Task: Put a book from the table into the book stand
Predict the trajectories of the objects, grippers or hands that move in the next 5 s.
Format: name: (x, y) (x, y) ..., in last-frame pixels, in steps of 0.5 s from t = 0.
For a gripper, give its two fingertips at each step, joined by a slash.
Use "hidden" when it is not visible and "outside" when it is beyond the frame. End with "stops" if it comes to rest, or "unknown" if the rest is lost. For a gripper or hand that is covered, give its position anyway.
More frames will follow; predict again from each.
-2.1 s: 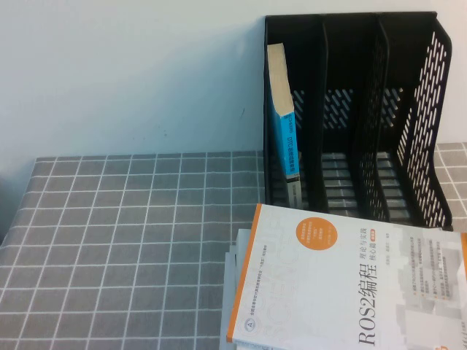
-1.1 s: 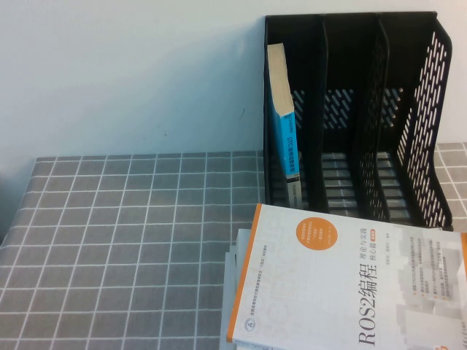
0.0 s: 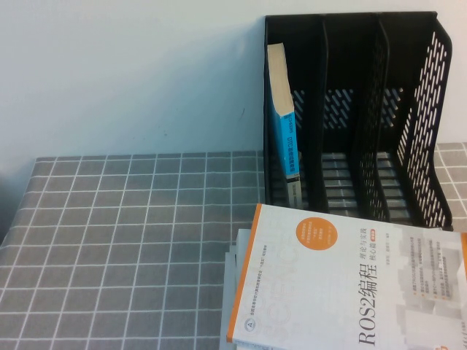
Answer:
white and orange ROS2 book: (355, 287) (355, 287) (347, 287) (309, 286) (298, 282) (293, 280) (286, 281) (298, 212) (318, 101) (309, 99) (325, 108)
robot's left gripper: outside (84, 261)/(84, 261) (132, 250)/(132, 250) (140, 243)/(144, 240) (157, 280)/(174, 253) (195, 277)/(203, 249) (200, 264)/(202, 258) (202, 183)/(204, 178) (262, 25)/(269, 20) (274, 28)/(283, 23) (298, 51)/(306, 48)
robot's right gripper: outside outside outside (419, 250)/(419, 250) (402, 237)/(402, 237) (398, 236)/(398, 236) (393, 240)/(393, 240) (438, 235)/(438, 235) (443, 242)/(443, 242) (443, 243)/(443, 243) (442, 246)/(443, 246)

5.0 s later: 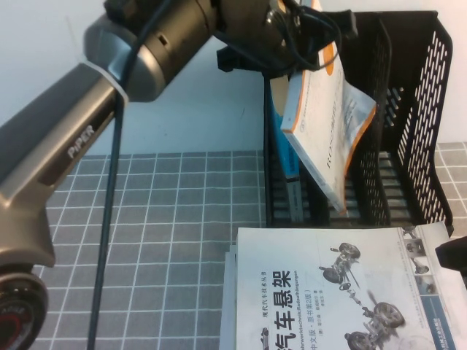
white and orange ROS2 book: (325, 108) (331, 114) (337, 120) (338, 123) (336, 124) stops
robot's left gripper: (298, 51)/(306, 48) (308, 73)/(317, 71) (296, 59)/(335, 49) outside (48, 51)/(48, 51) (110, 189)/(111, 189) (149, 201)/(149, 201) (149, 200)/(149, 200) (129, 227)/(129, 227) outside outside
robot's right gripper: (442, 246)/(443, 246) (441, 246)/(441, 246) (440, 254)/(440, 254) (438, 323)/(438, 323) outside outside outside outside stops

